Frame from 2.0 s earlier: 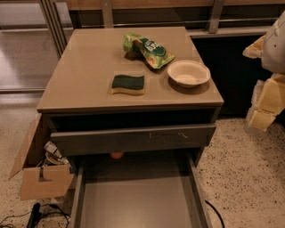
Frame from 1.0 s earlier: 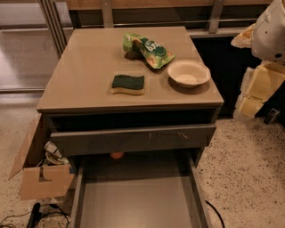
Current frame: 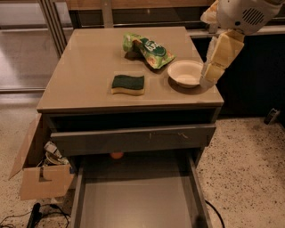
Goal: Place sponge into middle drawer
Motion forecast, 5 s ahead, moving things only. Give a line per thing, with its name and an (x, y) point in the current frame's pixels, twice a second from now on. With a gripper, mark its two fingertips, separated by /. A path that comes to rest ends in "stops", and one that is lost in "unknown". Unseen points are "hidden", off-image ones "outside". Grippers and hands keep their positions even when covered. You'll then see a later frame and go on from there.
robot gripper: (205, 85)/(201, 18) (197, 80)/(204, 17) (176, 74)/(192, 21) (160, 83)/(171, 33) (155, 86)/(165, 37) (138, 90)/(147, 48) (126, 94)/(133, 57) (126, 100)/(133, 63) (126, 102)/(133, 66) (124, 98)/(128, 74) (123, 94)/(128, 77)

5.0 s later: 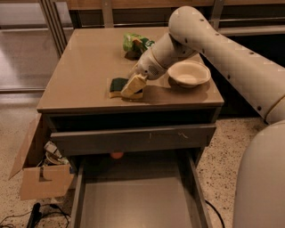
green and yellow sponge: (126, 88) (126, 88) (129, 86) (133, 82) (147, 82) (157, 97) (166, 106) (155, 125) (148, 153) (145, 163) (142, 174)
robot gripper: (123, 94)/(128, 77) (123, 94)/(128, 77) (126, 92)/(130, 74) (130, 88)/(134, 70) (142, 90)/(146, 69) (151, 107)/(156, 83) (162, 115)/(167, 92) (151, 133)/(156, 111) (144, 160)/(150, 141) (141, 170)/(147, 152) (138, 181)/(144, 164)

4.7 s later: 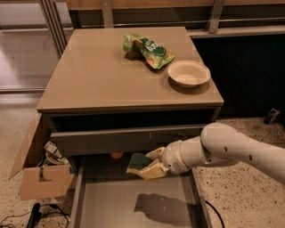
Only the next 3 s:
green and yellow sponge: (143, 166) (141, 179) (138, 191) (139, 192) stops
robot gripper: (140, 174)/(146, 155) (138, 185)/(143, 168) (135, 195)/(140, 181) (135, 198)/(141, 183) (136, 201)/(142, 185) stops

